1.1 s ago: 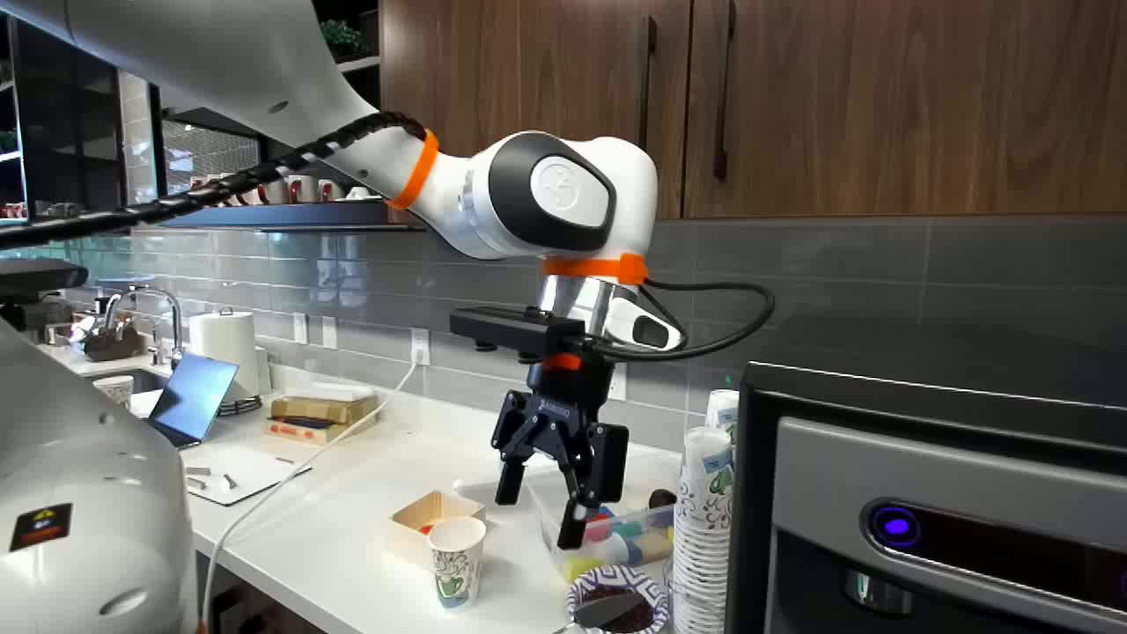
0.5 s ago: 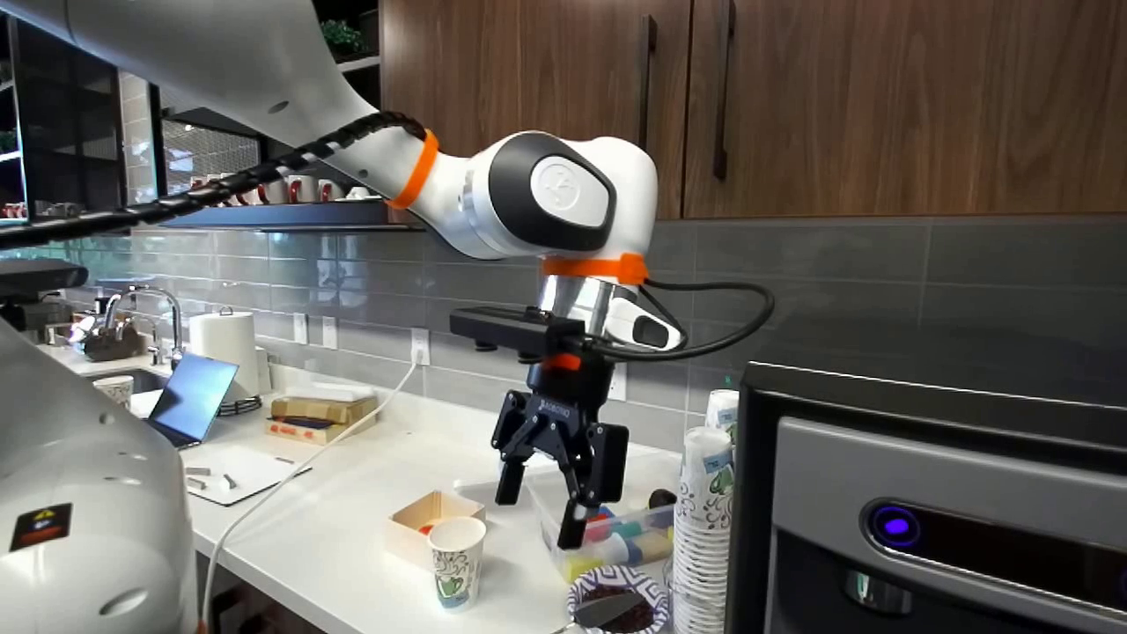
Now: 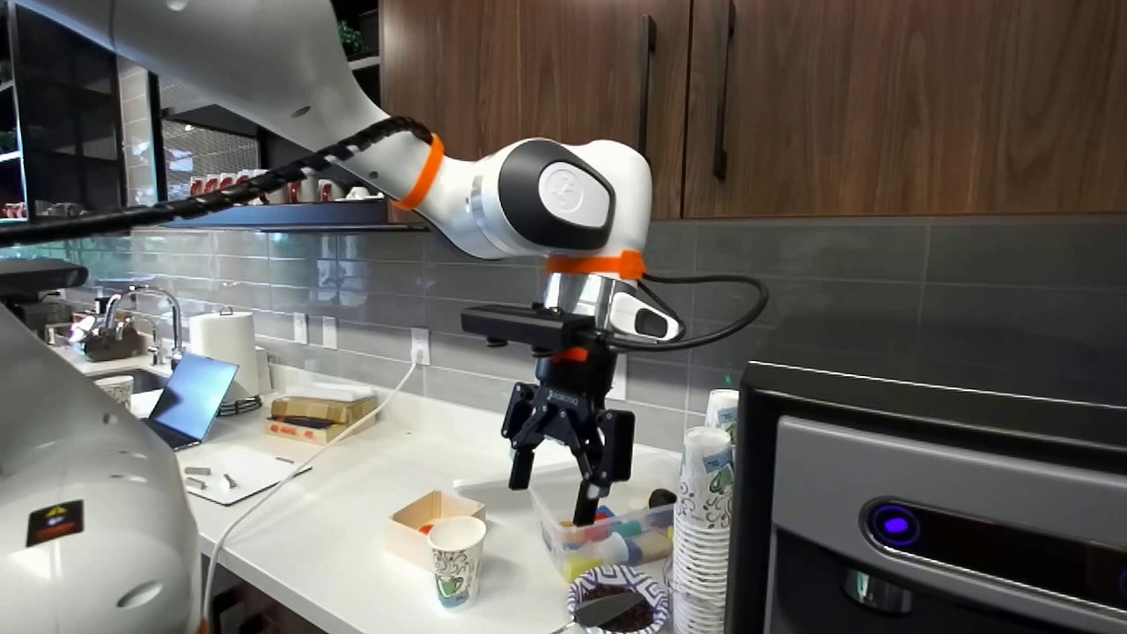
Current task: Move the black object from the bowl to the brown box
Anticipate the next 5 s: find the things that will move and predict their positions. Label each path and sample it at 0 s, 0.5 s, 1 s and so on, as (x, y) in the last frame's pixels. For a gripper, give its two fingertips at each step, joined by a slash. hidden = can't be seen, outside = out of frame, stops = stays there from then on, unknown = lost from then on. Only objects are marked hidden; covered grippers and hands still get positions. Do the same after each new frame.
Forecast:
gripper: (584, 523)/(522, 492) (609, 467)/(550, 454) (655, 473)/(602, 461) (673, 475)/(624, 467) (681, 480)/(635, 472) (682, 484)/(638, 477) (680, 502)/(638, 493) (678, 501)/(638, 492) (672, 519)/(644, 512) (670, 513)/(657, 510) (671, 503)/(658, 500)

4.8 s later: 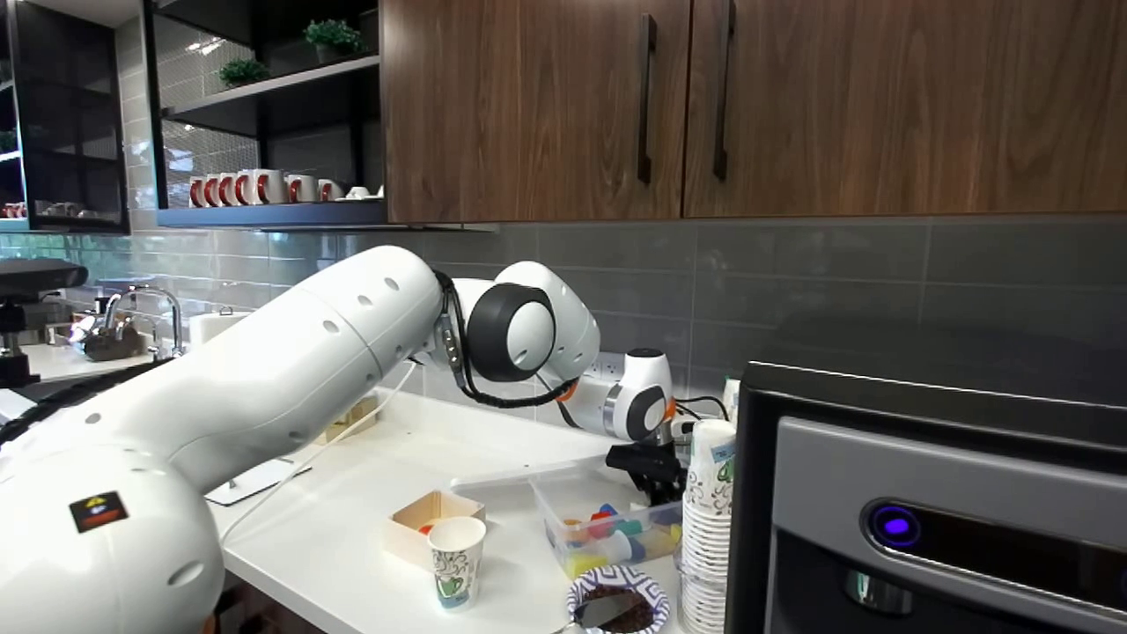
small black object: (664, 500) (661, 479) (647, 474) (618, 488) (580, 494) (538, 490) (491, 496) (457, 497) (440, 501) (432, 502) (430, 507)
gripper: (671, 511)/(658, 508) (669, 487)/(657, 484) (655, 484)/(642, 483) (623, 498)/(609, 499) (586, 510)/(572, 512) (544, 500)/(529, 503) (499, 503)/(483, 506) (464, 506)/(447, 508) (448, 511)/(431, 513) (440, 513)/(424, 514) (443, 512)/(416, 515)

